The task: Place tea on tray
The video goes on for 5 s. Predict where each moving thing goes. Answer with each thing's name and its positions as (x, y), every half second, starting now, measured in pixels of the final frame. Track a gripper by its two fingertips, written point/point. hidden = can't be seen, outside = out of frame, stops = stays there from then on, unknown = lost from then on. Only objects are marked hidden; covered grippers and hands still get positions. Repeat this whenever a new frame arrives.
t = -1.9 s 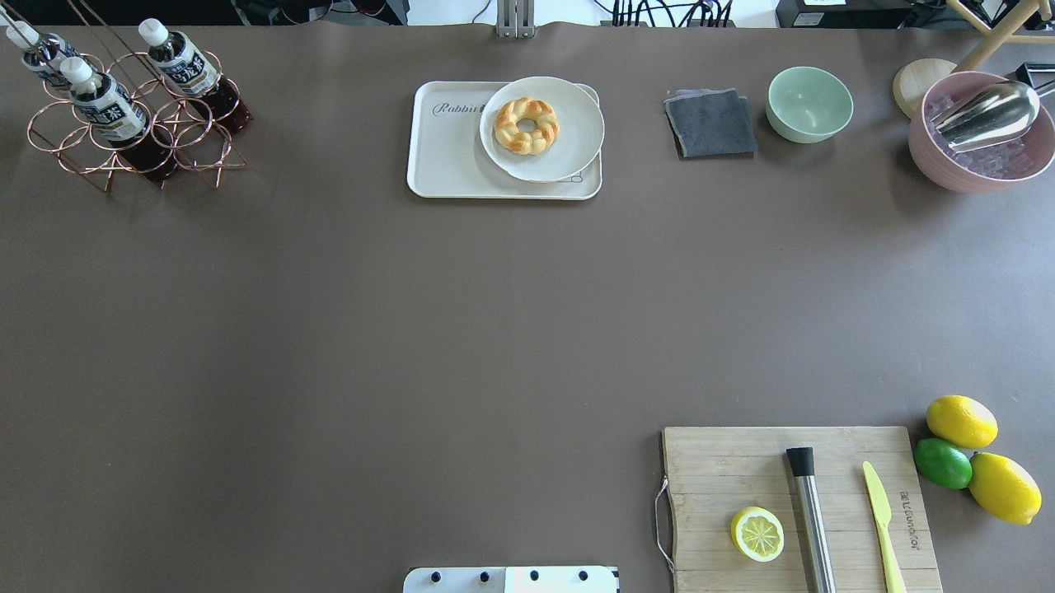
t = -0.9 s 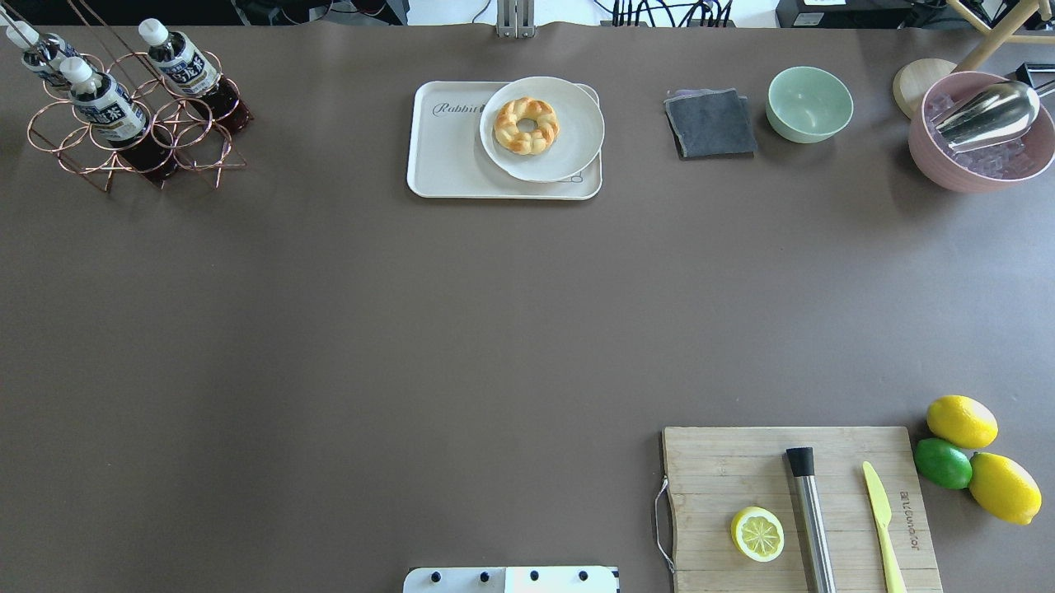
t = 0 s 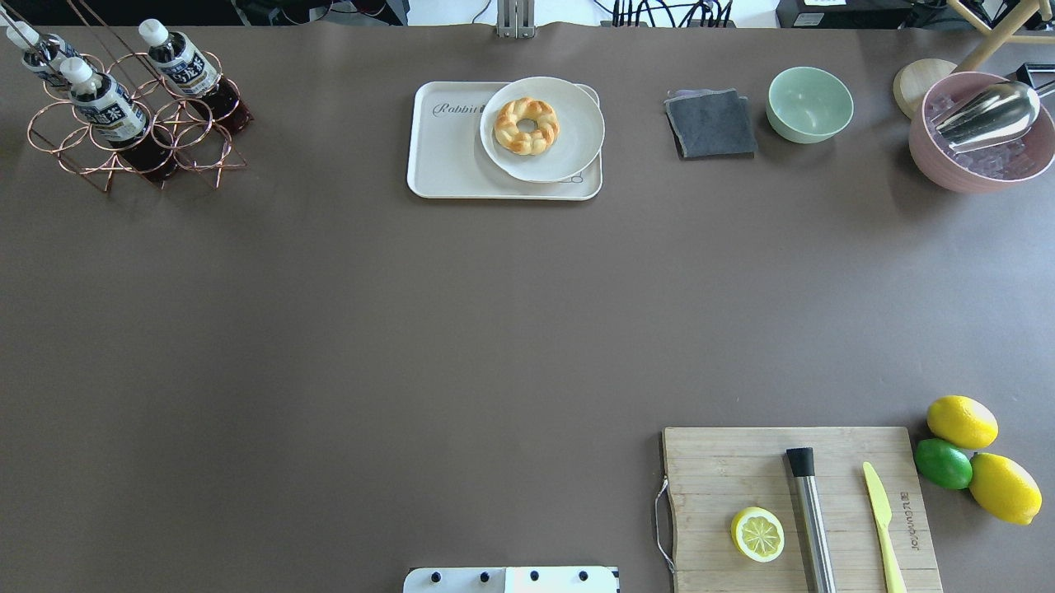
dark tea bottle with white cap: (120, 122) (120, 122) (120, 122) (120, 122) (120, 122) (120, 122) (119, 122) (118, 121) (103, 101) (80, 74) (70, 64)
robot's left gripper: outside outside outside/(27, 89) (1, 59)/(59, 72) (49, 65)/(102, 77) (43, 61)/(93, 74) (50, 58)/(94, 68) (66, 60)/(88, 65) (51, 40)/(73, 44) outside outside

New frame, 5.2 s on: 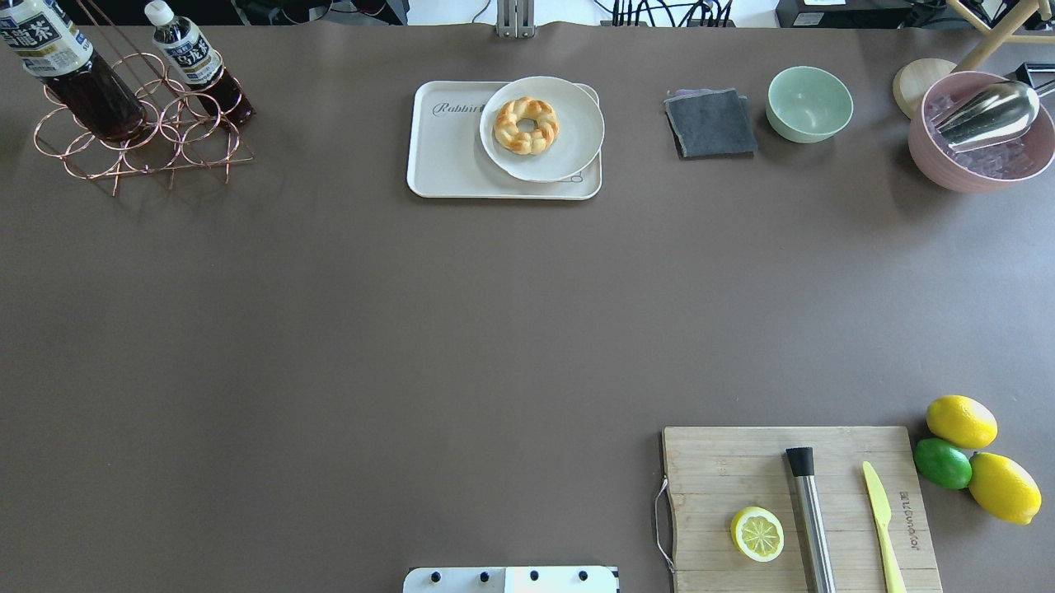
dark tea bottle with white cap: (69, 64) (205, 108) (340, 152) (409, 220) (467, 292) (491, 325) (496, 340) (498, 348) stops
robot's left gripper: outside outside (302, 72)/(332, 71) (424, 189)/(453, 188) (458, 248)/(485, 248) (469, 270)/(497, 270) (475, 284)/(502, 285) (472, 289)/(506, 290) (454, 286)/(524, 289) (396, 251)/(469, 254) (268, 188)/(338, 201)
robot's right gripper: outside outside outside outside outside outside outside outside (1043, 158)/outside (915, 131)/(978, 139) (776, 168)/(847, 182)

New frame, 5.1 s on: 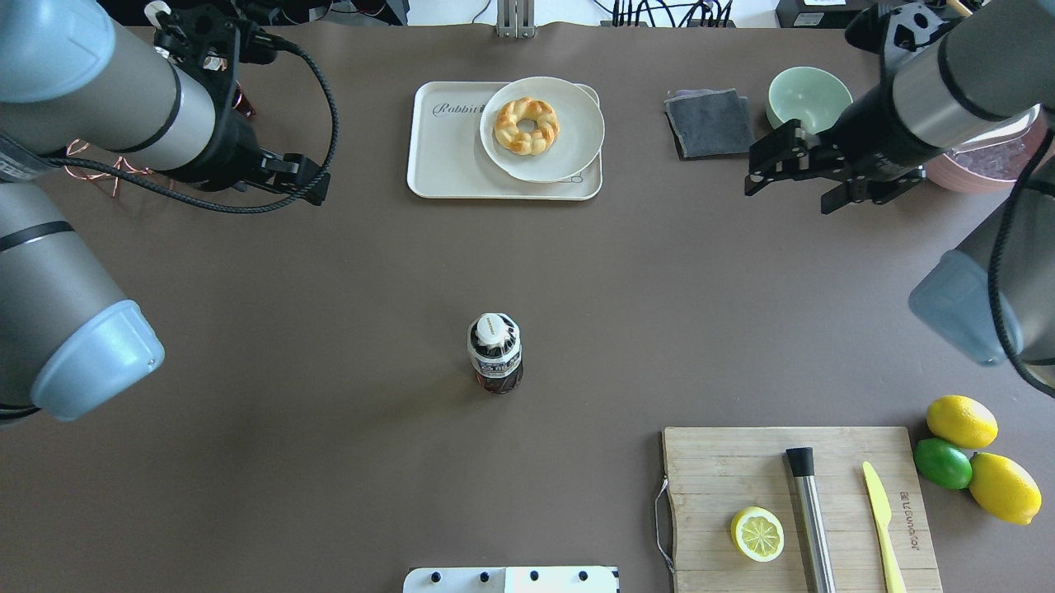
dark tea bottle with white cap: (496, 352) (496, 352) (496, 352) (496, 352) (496, 352) (495, 351) (483, 322) hidden hidden hidden hidden
robot's left gripper: (251, 182)/(320, 195) (145, 143)/(210, 163) (113, 140)/(173, 161) (113, 142)/(173, 163) (115, 144)/(175, 165) (115, 145)/(174, 166) (114, 147)/(174, 167) (92, 141)/(152, 161) outside/(46, 141) outside/(17, 139) outside/(16, 138)
robot's right gripper: (755, 176)/(826, 191) (595, 252)/(669, 269) (500, 320)/(580, 332) (463, 331)/(539, 342) (470, 332)/(522, 340) (469, 329)/(517, 336) (469, 314)/(497, 318) (438, 197)/(466, 201) (417, 74)/(443, 79) (422, 42)/(446, 48) (425, 50)/(449, 56)

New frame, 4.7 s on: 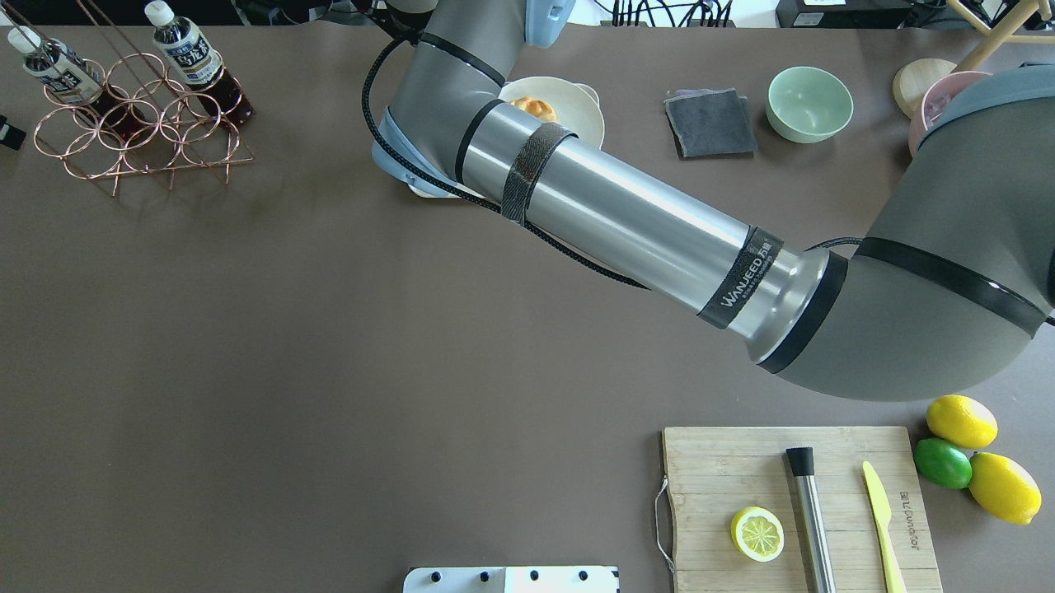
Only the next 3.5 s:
robot's left gripper: outside/(17, 139) outside/(15, 137) outside outside outside outside outside outside
robot's right gripper: (423, 45)/(447, 51) (420, 49)/(454, 58) (400, 37)/(470, 51) (522, 63)/(596, 67) (759, 116)/(832, 106) (1032, 166)/outside outside outside

